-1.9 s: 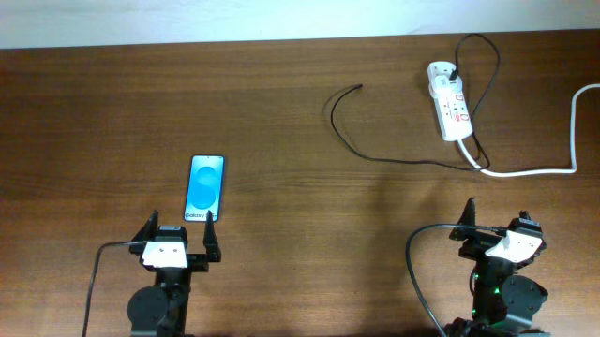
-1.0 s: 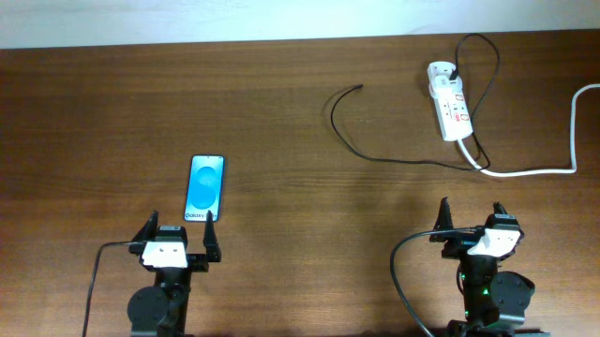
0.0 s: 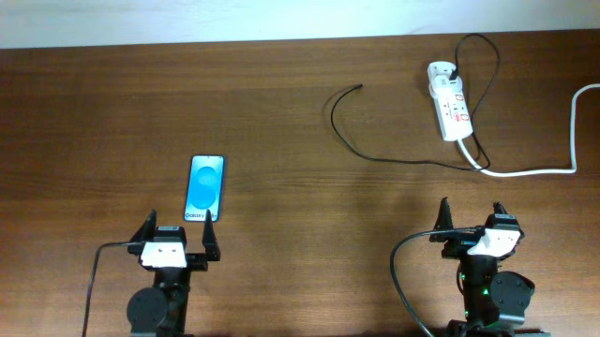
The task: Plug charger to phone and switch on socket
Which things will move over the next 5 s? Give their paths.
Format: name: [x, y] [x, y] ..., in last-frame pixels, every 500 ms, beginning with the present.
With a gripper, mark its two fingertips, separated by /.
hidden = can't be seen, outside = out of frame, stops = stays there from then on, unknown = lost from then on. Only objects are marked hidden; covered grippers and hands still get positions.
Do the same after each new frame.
blue-screen Galaxy smartphone: [204, 188] [204, 188] [204, 188] [204, 188] [204, 188] [204, 188] [205, 188] [206, 188] [207, 179] [216, 169] [244, 178]
robot's left gripper: [155, 210]/[207, 210] [158, 211]/[212, 216] [167, 176]/[217, 179] [178, 176]/[222, 178] [182, 170]/[224, 172] [185, 181]/[225, 182] [187, 188]/[226, 190] [192, 188]/[222, 192] [194, 179]/[224, 180] [199, 168]/[230, 167] [236, 185]/[267, 176]

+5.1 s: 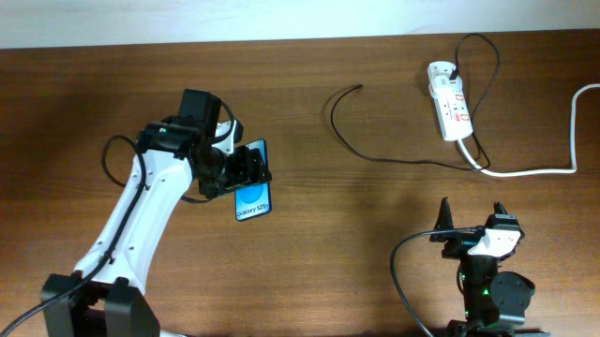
blue-screen Galaxy smartphone: [250, 181] [247, 177] [243, 174] [241, 167] [241, 165] [237, 170] [218, 177] [221, 167] [230, 168] [243, 165] [252, 166]
robot's left gripper: [238, 186]/[268, 177] [239, 183]/[269, 170] [232, 185]/[260, 168] [229, 175]/[258, 158] [229, 173]/[257, 156] [226, 173]/[255, 156] [202, 188]/[235, 171] [207, 176]/[233, 151] [221, 180]/[242, 152] [233, 177]/[255, 149] [243, 178]/[263, 149]
robot's right gripper: [446, 201]/[496, 205] [446, 201]/[496, 205] [382, 244]/[403, 224] [379, 291]/[380, 253] [402, 190]/[403, 187] [348, 192]/[371, 197] [336, 247]/[369, 240] [307, 207]/[332, 195] [271, 197]/[297, 184] [259, 184]/[276, 179] [262, 179]/[275, 175]

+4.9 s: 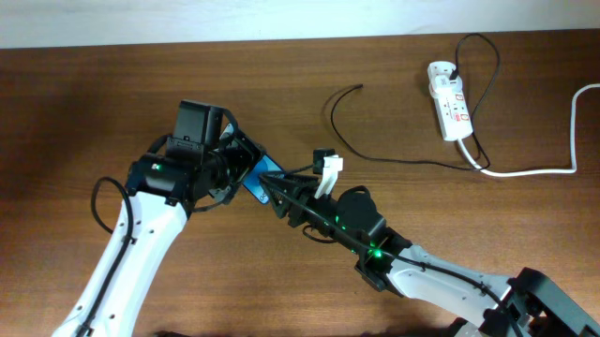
blue-screen Galaxy smartphone: [249, 165] [263, 169] [268, 171] [267, 171] [267, 172] [269, 174] [272, 179] [273, 187] [275, 195] [276, 192] [277, 189]
robot's left gripper: [240, 178]/[261, 149] [249, 180]/[269, 150] [260, 182]/[282, 154] [257, 182]/[280, 154] [256, 182]/[279, 155] [250, 184]/[284, 152] [222, 193]/[265, 169] [216, 199]/[259, 175] [197, 211]/[240, 184] [232, 213]/[255, 179] [224, 212]/[246, 177]
robot's right gripper: [262, 179]/[275, 176] [266, 175]/[277, 173] [269, 180]/[277, 178] [270, 177]/[273, 176] [271, 177]/[272, 177] [269, 179]/[269, 179] [278, 189]/[278, 190] [278, 199]/[278, 200] [283, 198]/[283, 198] [284, 194]/[284, 194] [287, 193]/[287, 193]

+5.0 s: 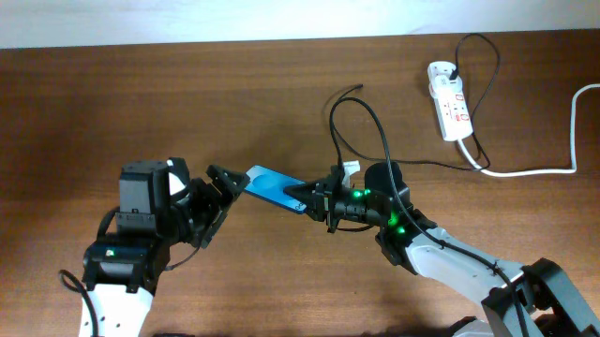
blue-screen Galaxy smartphone: [277, 189] [277, 186] [277, 183] [277, 181] [279, 175] [275, 173] [260, 179] [262, 205] [262, 211] stops
robot's left gripper: [224, 212]/[246, 177] [241, 211]/[253, 171] [259, 210]/[265, 166] [270, 191]/[272, 162] [270, 169]/[270, 157] [270, 166]/[271, 163] [241, 171]/[242, 170] [263, 192]/[264, 192] stops
robot's right gripper: [287, 193]/[287, 193] [288, 190]/[288, 191] [288, 189]/[288, 190] [285, 185]/[285, 185] [286, 180]/[286, 181] [287, 176]/[286, 182] [290, 187]/[302, 220] [297, 219]/[325, 228] [328, 158]/[356, 174] [349, 80]/[374, 96] [348, 80]/[355, 94]

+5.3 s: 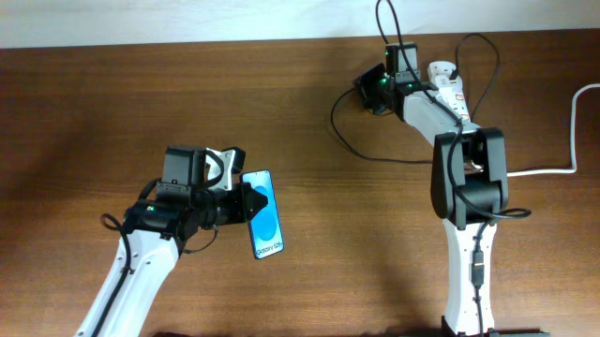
blue-screen Galaxy smartphone: [262, 214] [262, 214] [237, 197] [225, 170] [234, 146] [262, 134] [288, 130] [300, 135] [305, 139] stops
black charger cable: [433, 162] [433, 162] [433, 168] [431, 177] [423, 183] [416, 177] [414, 171] stops
robot's left gripper: [264, 200]/[265, 200] [263, 200]/[265, 200] [258, 198]/[260, 198] [231, 144]/[231, 144] [229, 134]/[229, 134] [277, 122]/[277, 122] [290, 113]/[290, 112] [301, 124]/[301, 123] [305, 123]/[306, 122] [309, 125]/[309, 124] [310, 126]/[310, 126]
robot's right gripper: [356, 82]/[359, 90] [352, 84]/[356, 92] [340, 92]/[340, 92] [357, 137]/[357, 137] [343, 247]/[343, 247] [338, 233]/[338, 233] [334, 209]/[334, 209] [332, 203]/[332, 203] stops

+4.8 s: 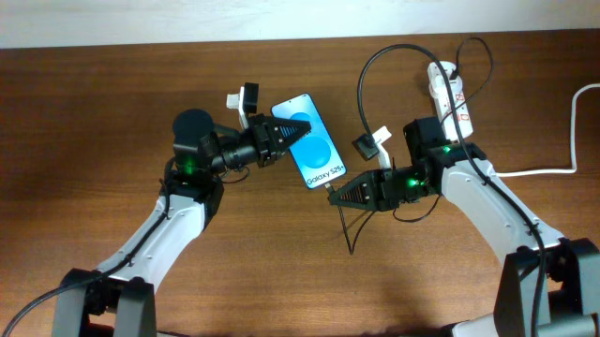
blue-screen Galaxy smartphone: [308, 141] [308, 142] [307, 139] [307, 133] [303, 123] [294, 115] [294, 109] [290, 106] [282, 101] [290, 106] [287, 105]
black charger cable: [413, 168] [413, 168] [414, 167] [416, 165] [417, 162] [407, 160] [410, 158] [411, 157] [409, 154] stops
robot's left gripper: [310, 126]/[310, 126] [309, 128]/[309, 127] [310, 123]/[310, 123] [312, 121]/[312, 121] [305, 109]/[305, 109] [301, 100]/[301, 100] [299, 93]/[299, 93] [293, 92]/[294, 91] [284, 87]/[284, 86] [295, 93]/[295, 92] [291, 91]/[292, 91]
robot's right gripper: [331, 199]/[331, 199] [331, 199]/[331, 199] [338, 193]/[338, 193] [339, 188]/[339, 188] [334, 173]/[334, 173] [312, 171]/[312, 171] [317, 160]/[317, 160] [319, 152]/[319, 152] [311, 142]/[311, 142] [306, 154]/[307, 154] [306, 150]/[306, 150]

